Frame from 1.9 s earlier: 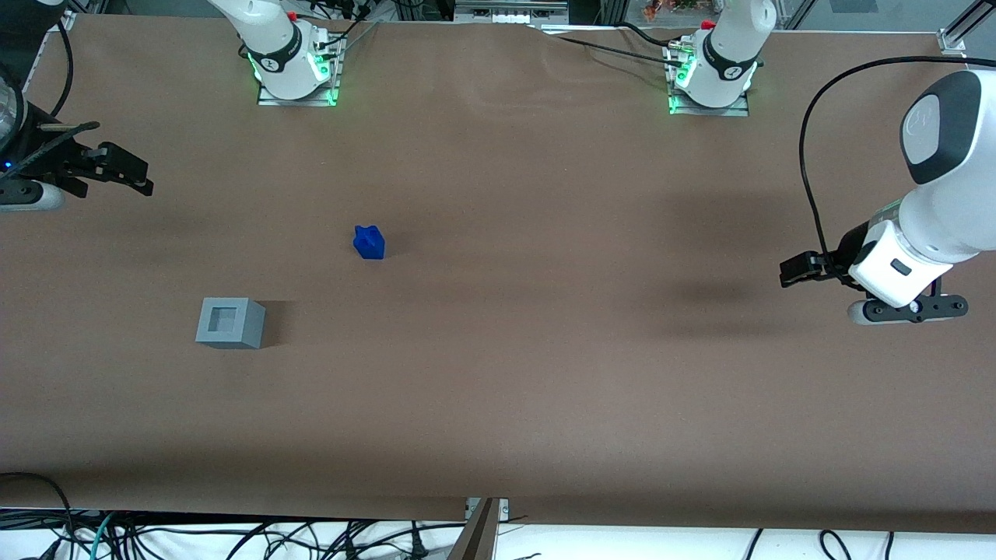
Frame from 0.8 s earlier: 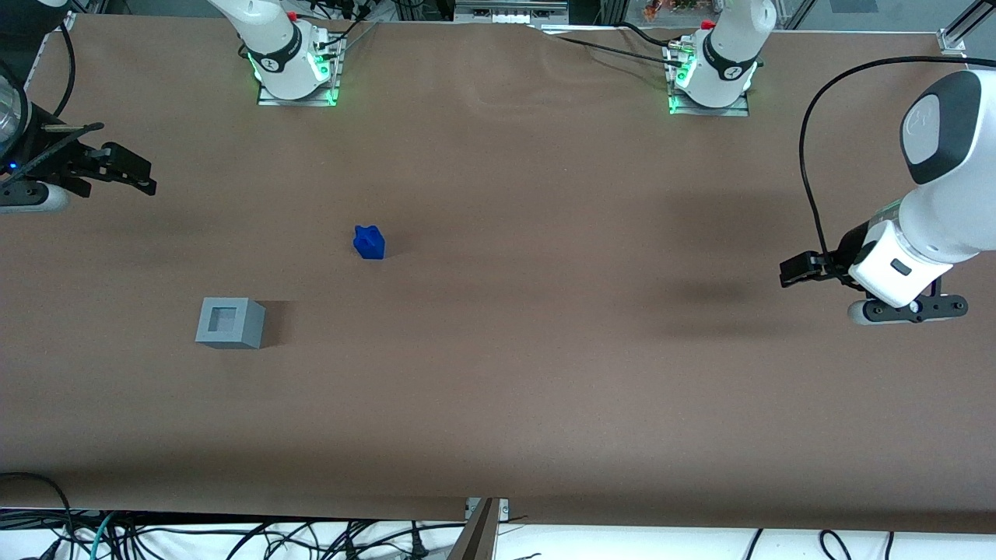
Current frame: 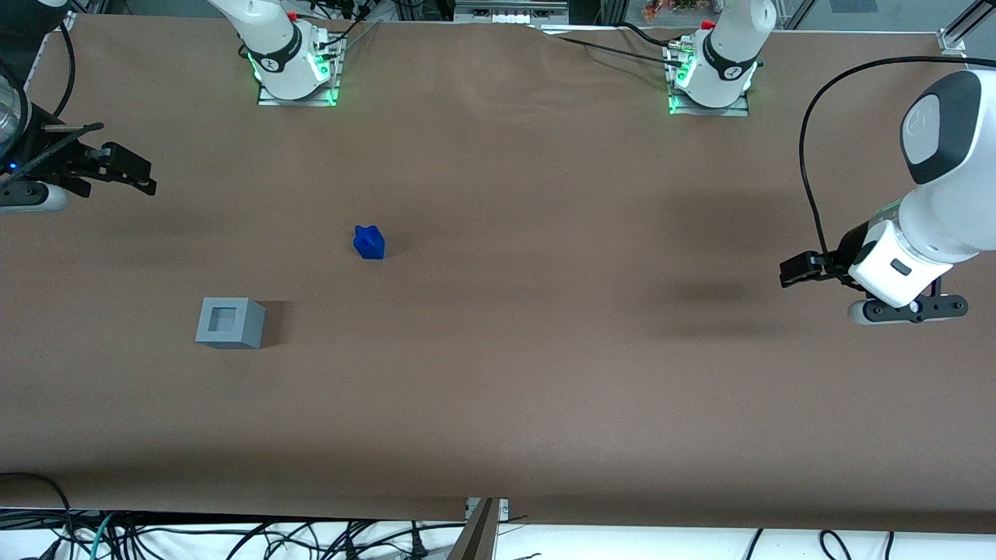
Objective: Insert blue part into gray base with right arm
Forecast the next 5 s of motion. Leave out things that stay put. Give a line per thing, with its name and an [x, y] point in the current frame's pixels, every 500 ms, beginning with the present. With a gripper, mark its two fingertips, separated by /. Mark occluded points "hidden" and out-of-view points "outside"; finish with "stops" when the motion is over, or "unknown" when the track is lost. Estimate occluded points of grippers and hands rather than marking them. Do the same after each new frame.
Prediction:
blue part: [369, 241] [369, 241] [369, 241] [369, 241] [369, 241] [369, 241] [366, 243] [353, 251] [340, 259] [320, 266] [251, 288]
gripper: [92, 193]/[152, 191] [93, 193]/[152, 190] [130, 191]/[187, 186] [264, 231]/[315, 231] [336, 243]/[380, 245] [344, 235]/[385, 236] [353, 242]/[387, 244] [357, 251]/[378, 253] [322, 262]/[345, 262] [311, 263]/[335, 263] [236, 286]/[263, 286]

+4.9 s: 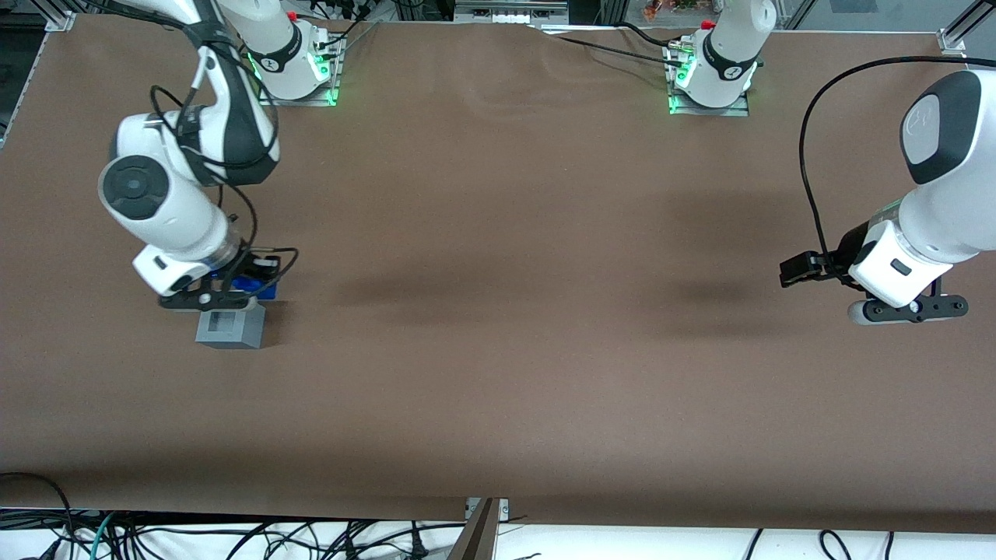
blue part: [255, 286] [222, 300] [223, 300] [225, 300] [227, 301] [230, 302] [232, 303] [228, 304] [207, 307] [205, 312] [212, 316]
gripper: [245, 283]/[271, 283] [212, 295]/[238, 297] [214, 296]/[240, 298] [216, 296]/[243, 298] [220, 296]/[247, 297] [223, 297]/[249, 298] [223, 299]/[250, 299] [223, 298]/[250, 299] [204, 301]/[229, 301] [196, 315]/[221, 314] [199, 317]/[224, 315]

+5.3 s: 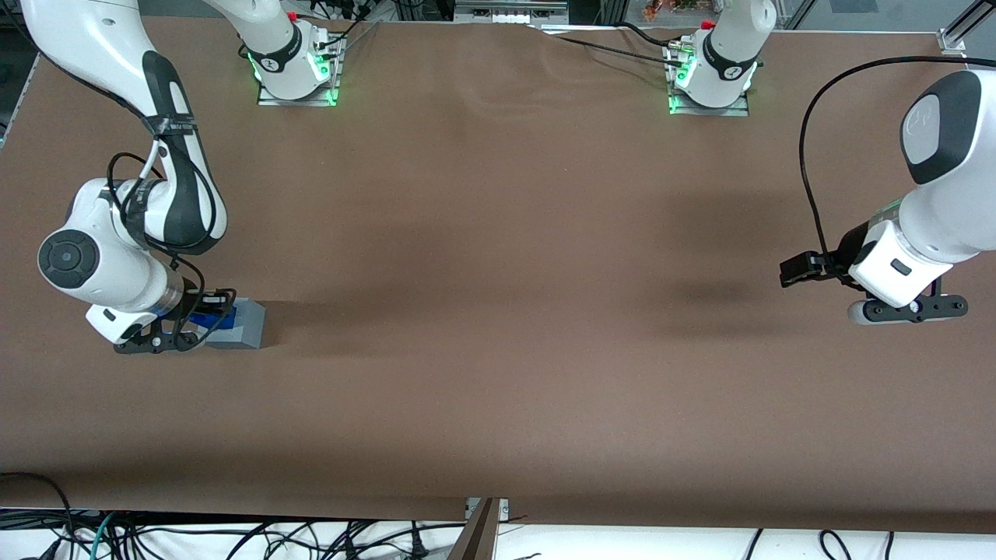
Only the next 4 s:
gripper: [202, 317]/[227, 315] [204, 317]/[228, 315] [204, 318]/[228, 316] [203, 319]/[228, 317] [203, 320]/[227, 318] [207, 321]/[230, 319] [193, 325]/[232, 321] [158, 290]/[207, 285] [79, 222]/[138, 215]

